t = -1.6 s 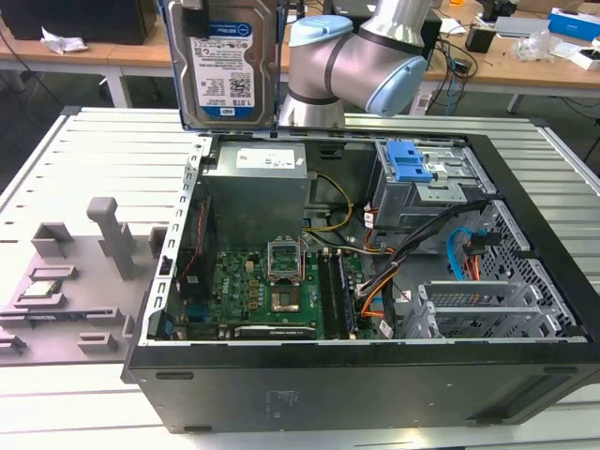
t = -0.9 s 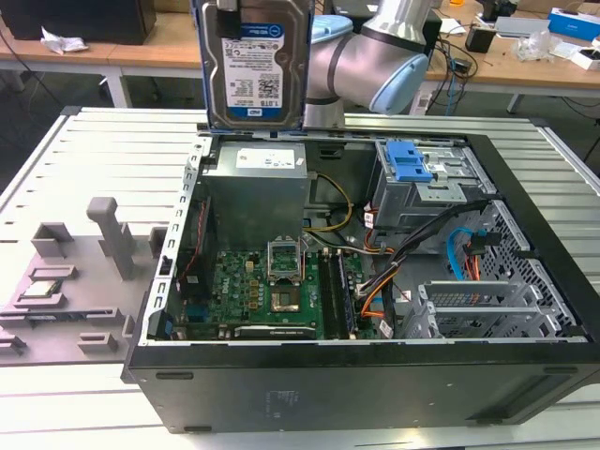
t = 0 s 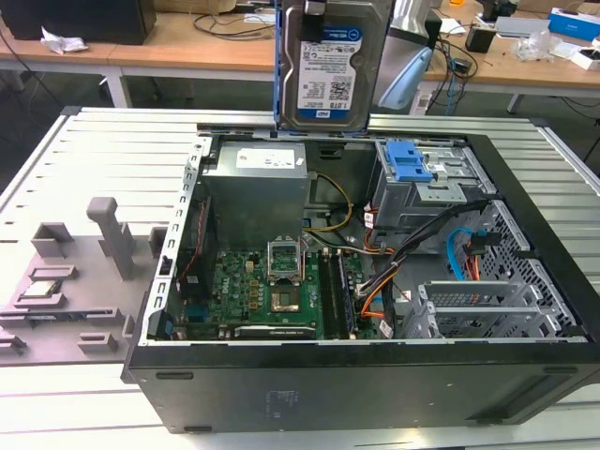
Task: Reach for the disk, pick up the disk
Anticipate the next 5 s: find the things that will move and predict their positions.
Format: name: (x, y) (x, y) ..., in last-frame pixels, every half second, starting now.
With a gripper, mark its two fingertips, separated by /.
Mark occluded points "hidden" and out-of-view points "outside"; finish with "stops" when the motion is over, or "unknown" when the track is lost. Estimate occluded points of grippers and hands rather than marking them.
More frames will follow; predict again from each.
hard disk in blue caddy: (330, 61) (334, 62) (336, 63) (337, 66) (339, 68) (340, 71) (342, 74) (343, 77) (344, 80) (345, 83) (347, 87)
black two-finger gripper: (312, 40)/(311, 31) (316, 41)/(315, 32) (319, 42)/(318, 33) (320, 45)/(319, 36) (321, 48)/(320, 38) (321, 51)/(320, 41) (322, 55)/(321, 44) (323, 58)/(322, 47) (324, 62)/(323, 50) (324, 64)/(323, 53) (325, 68)/(324, 57)

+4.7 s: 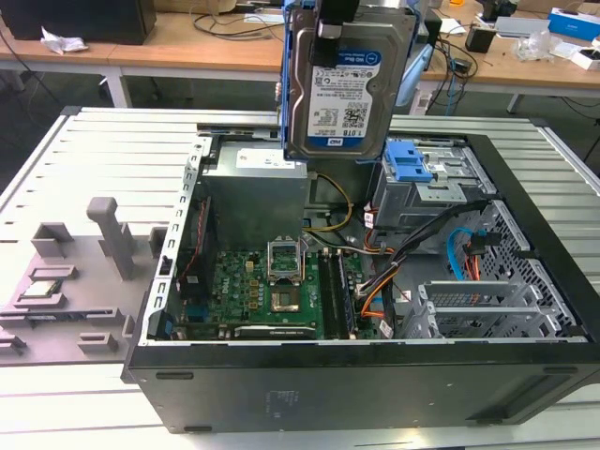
hard disk in blue caddy: (346, 84) (348, 88) (349, 92) (351, 96) (352, 101) (353, 106) (355, 110) (356, 114) (358, 119) (360, 124) (361, 130)
black two-finger gripper: (324, 66)/(323, 54) (325, 70)/(324, 58) (326, 74)/(325, 62) (327, 79)/(326, 67) (329, 84)/(327, 72) (330, 90)/(328, 77) (331, 95)/(329, 82) (332, 99)/(330, 86) (333, 104)/(331, 90) (334, 109)/(332, 95) (336, 115)/(334, 101)

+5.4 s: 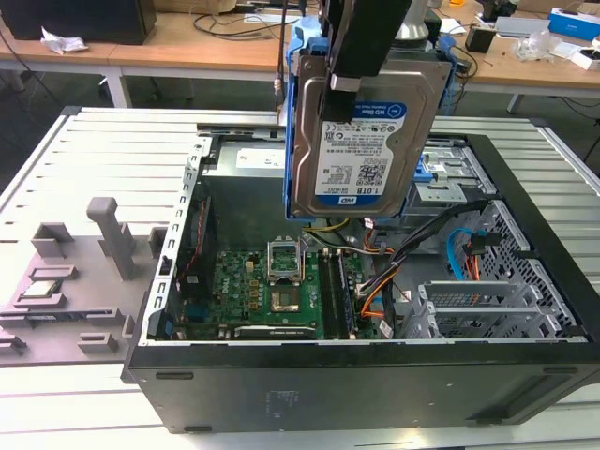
hard disk in blue caddy: (363, 134) (365, 142) (369, 153) (373, 165) (376, 176) (377, 185) (375, 193) (373, 200) (371, 208) (369, 215) (371, 215)
black two-finger gripper: (337, 120)/(335, 105) (339, 129)/(337, 113) (342, 141)/(340, 124) (345, 154)/(343, 137) (348, 167)/(345, 148) (348, 177)/(345, 158) (346, 185)/(344, 167) (345, 194)/(343, 175) (343, 202)/(341, 184) (341, 210)/(339, 191) (343, 211)/(341, 192)

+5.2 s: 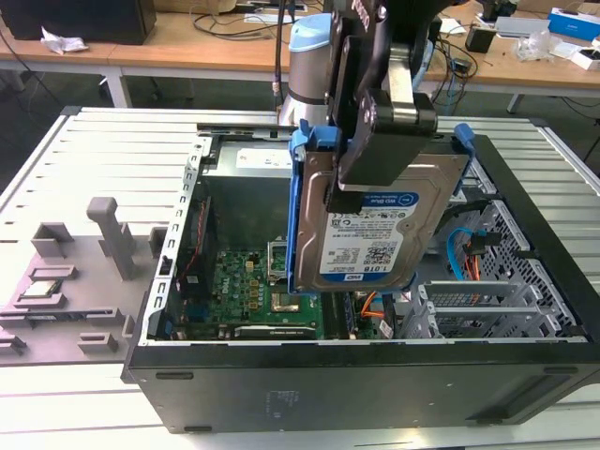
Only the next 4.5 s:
hard disk in blue caddy: (372, 216) (389, 216) (410, 217) (424, 218) (442, 219) (463, 219) (484, 220) (501, 221) (518, 221) (543, 222)
black two-finger gripper: (344, 211)/(342, 192) (363, 211)/(360, 193) (386, 213)/(382, 194) (402, 213)/(397, 195) (421, 214)/(415, 195) (445, 215)/(437, 196) (469, 215)/(460, 197) (488, 216)/(478, 197) (506, 216)/(496, 197) (535, 216)/(523, 198)

